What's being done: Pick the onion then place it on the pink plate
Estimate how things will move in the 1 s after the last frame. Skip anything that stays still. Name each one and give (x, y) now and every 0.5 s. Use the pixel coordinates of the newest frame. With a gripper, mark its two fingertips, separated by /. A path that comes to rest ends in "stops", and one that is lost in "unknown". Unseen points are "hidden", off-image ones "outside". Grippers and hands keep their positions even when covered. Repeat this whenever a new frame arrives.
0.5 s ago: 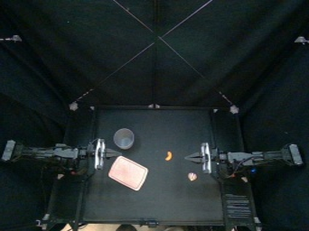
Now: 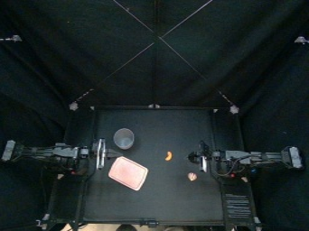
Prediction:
right gripper: (188, 156)/(188, 158) (195, 171)/(197, 176) (195, 175)/(194, 180)

